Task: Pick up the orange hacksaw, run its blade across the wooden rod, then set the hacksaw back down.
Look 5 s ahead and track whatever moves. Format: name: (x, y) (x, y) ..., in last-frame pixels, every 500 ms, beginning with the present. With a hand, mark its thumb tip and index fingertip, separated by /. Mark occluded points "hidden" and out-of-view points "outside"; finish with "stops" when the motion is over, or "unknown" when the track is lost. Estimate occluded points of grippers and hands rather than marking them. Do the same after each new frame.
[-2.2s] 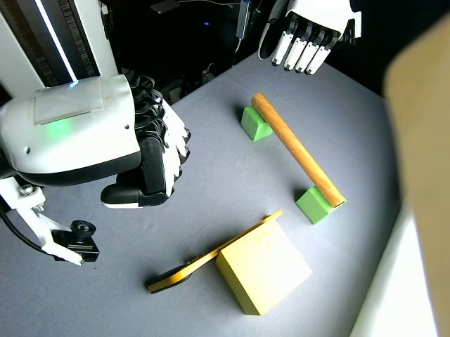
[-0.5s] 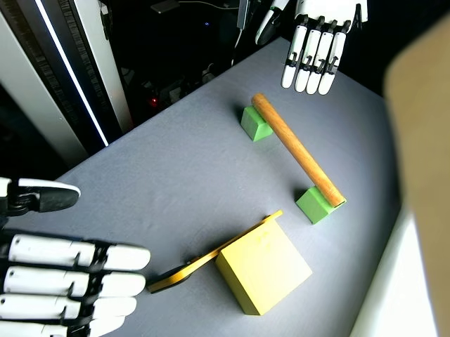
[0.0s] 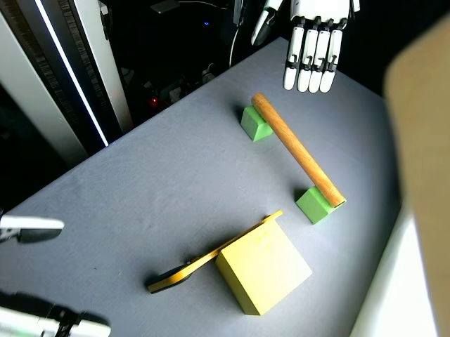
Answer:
orange hacksaw: (210, 255) (210, 255) (210, 255) (210, 255) (210, 252) (210, 249) (208, 244) (209, 245) (209, 245) (206, 248) (202, 247)
left robot hand: (64, 225)/(110, 329) (70, 272)/(112, 336) (104, 260)/(153, 322) (137, 249)/(194, 308) (149, 244)/(204, 299) (161, 239)/(213, 291) (167, 237)/(219, 288) (167, 244)/(219, 298) (164, 250)/(215, 295) (161, 256)/(192, 278) (157, 253)/(176, 260)
right robot hand: (254, 44)/(288, 89) (262, 36)/(292, 77) (247, 34)/(266, 78) (232, 32)/(240, 79) (231, 40)/(242, 87) (231, 49)/(243, 96) (237, 56)/(253, 102) (243, 58)/(258, 103) stops

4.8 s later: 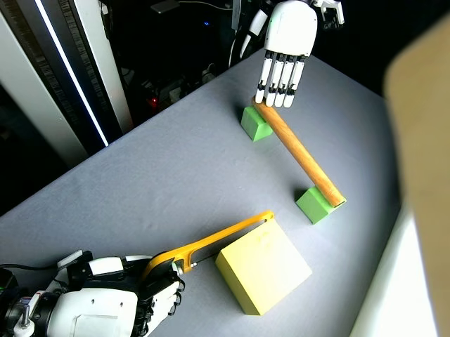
orange hacksaw: (203, 251) (199, 241) (198, 206) (200, 200) (218, 158) (242, 160) (246, 152) (250, 149) (256, 147) (270, 142) (279, 138)
left robot hand: (159, 260)/(176, 267) (155, 242)/(176, 249) (155, 206)/(180, 203) (143, 195)/(174, 194) (171, 164)/(204, 163) (197, 164)/(229, 167) (210, 154)/(236, 158) (215, 151)/(238, 156) (219, 148)/(240, 153) (228, 143)/(249, 147) (235, 139)/(256, 142)

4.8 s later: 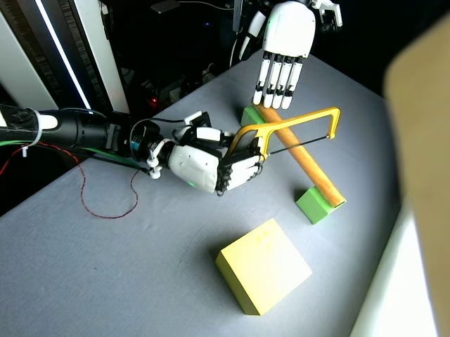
orange hacksaw: (281, 136) (276, 140) (272, 144) (250, 163) (236, 163) (205, 154) (176, 167) (172, 180) (177, 185) (182, 191) (183, 192)
left robot hand: (238, 138)/(258, 140) (232, 141)/(253, 144) (226, 145)/(248, 148) (203, 153)/(228, 159) (181, 147)/(211, 153) (148, 136)/(180, 145) (129, 150)/(157, 160) (129, 156)/(156, 178) (133, 149)/(159, 190) (137, 142)/(163, 203) (164, 107)/(188, 137)
right robot hand: (240, 59)/(256, 104) (240, 59)/(256, 104) (240, 58)/(256, 103) (240, 58)/(256, 104) (240, 58)/(256, 104) (240, 58)/(257, 104) (240, 58)/(257, 104) (240, 58)/(257, 104) (240, 59)/(257, 104) (240, 59)/(257, 104) (254, 63)/(272, 102)

